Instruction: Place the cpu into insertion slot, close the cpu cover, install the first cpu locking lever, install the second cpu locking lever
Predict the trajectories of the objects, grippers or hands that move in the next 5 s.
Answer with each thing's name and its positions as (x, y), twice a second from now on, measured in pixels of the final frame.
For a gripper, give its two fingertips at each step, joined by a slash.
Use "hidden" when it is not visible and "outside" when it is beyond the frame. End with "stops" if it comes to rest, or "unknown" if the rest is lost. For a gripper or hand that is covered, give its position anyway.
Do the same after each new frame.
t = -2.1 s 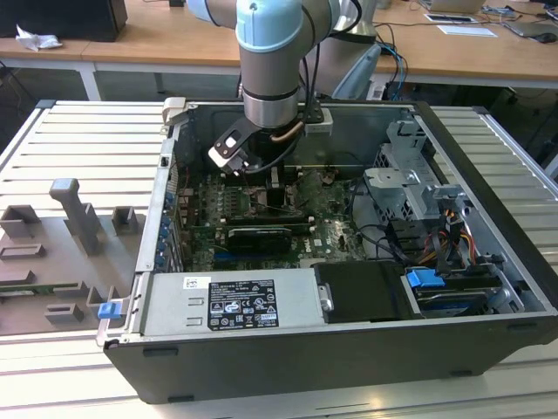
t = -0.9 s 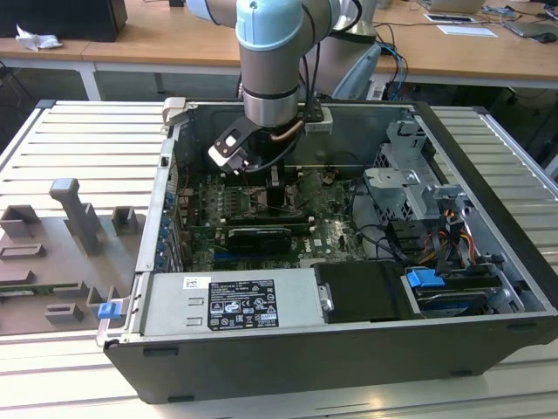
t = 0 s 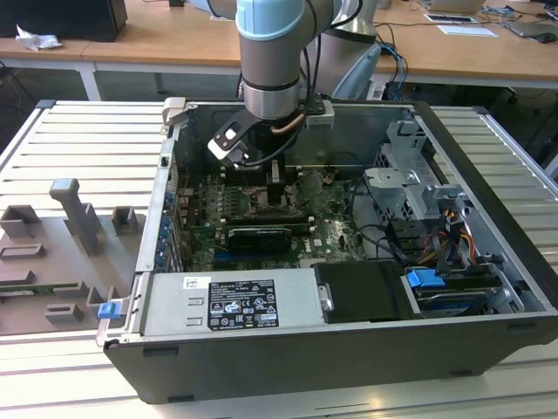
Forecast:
gripper: (276, 208)/(274, 190) (275, 202)/(274, 197) (275, 199)/(275, 199) (275, 198)/(275, 198) (275, 198)/(275, 197) (278, 197)/(278, 197) (278, 194)/(278, 194) (278, 192)/(278, 192) stops

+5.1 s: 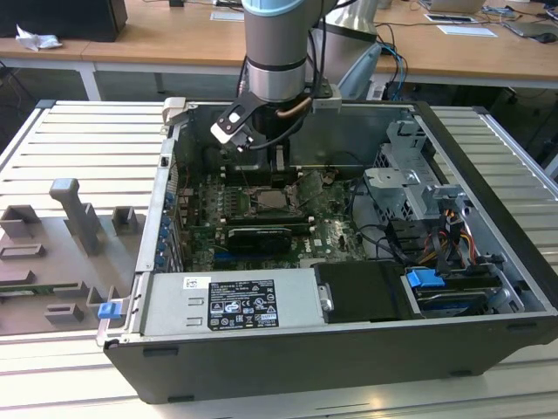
gripper: (278, 189)/(278, 189) (279, 187)/(279, 187) (279, 184)/(279, 184) (279, 181)/(279, 181) (279, 180)/(279, 179) (279, 178)/(279, 178) (284, 176)/(284, 176) (286, 174)/(286, 174) (289, 174)/(289, 173) stops

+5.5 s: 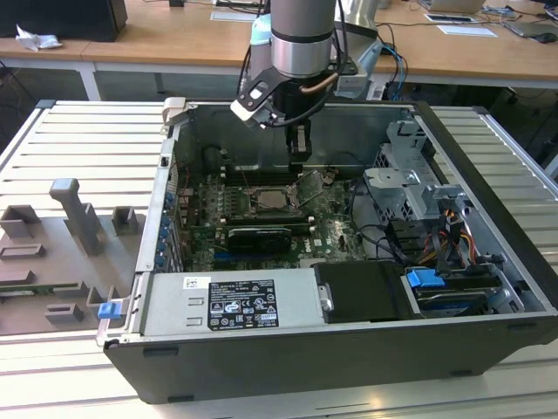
gripper: (295, 173)/(295, 173) (297, 173)/(297, 173) (298, 173)/(298, 173) (299, 173)/(299, 172) (301, 172)/(301, 172) (308, 172)/(308, 171) (312, 172)/(312, 171) (316, 171)/(315, 171) (321, 171)/(321, 171) (326, 172)/(326, 172) (330, 175)/(330, 175)

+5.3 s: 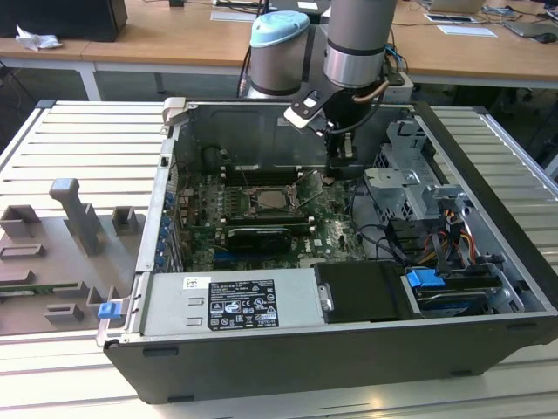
gripper: (333, 177)/(333, 177) (333, 182)/(333, 182) (331, 184)/(331, 184) (331, 184)/(331, 184) (329, 184)/(329, 184) (327, 184)/(327, 184) (325, 184)/(324, 184) (323, 184)/(323, 184) stops

